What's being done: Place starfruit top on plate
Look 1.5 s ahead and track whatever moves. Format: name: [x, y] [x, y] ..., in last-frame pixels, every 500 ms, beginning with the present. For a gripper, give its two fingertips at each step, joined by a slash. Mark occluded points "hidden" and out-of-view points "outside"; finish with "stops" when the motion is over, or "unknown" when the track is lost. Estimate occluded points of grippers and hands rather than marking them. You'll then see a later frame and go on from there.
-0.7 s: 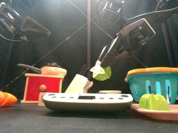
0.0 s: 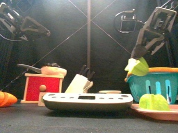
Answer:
green starfruit top piece: [137, 67] [170, 79] [172, 92] [173, 99]
right gripper: [131, 60]/[137, 59] [159, 76]/[172, 71] [158, 86]/[166, 84] [151, 92]/[154, 91]

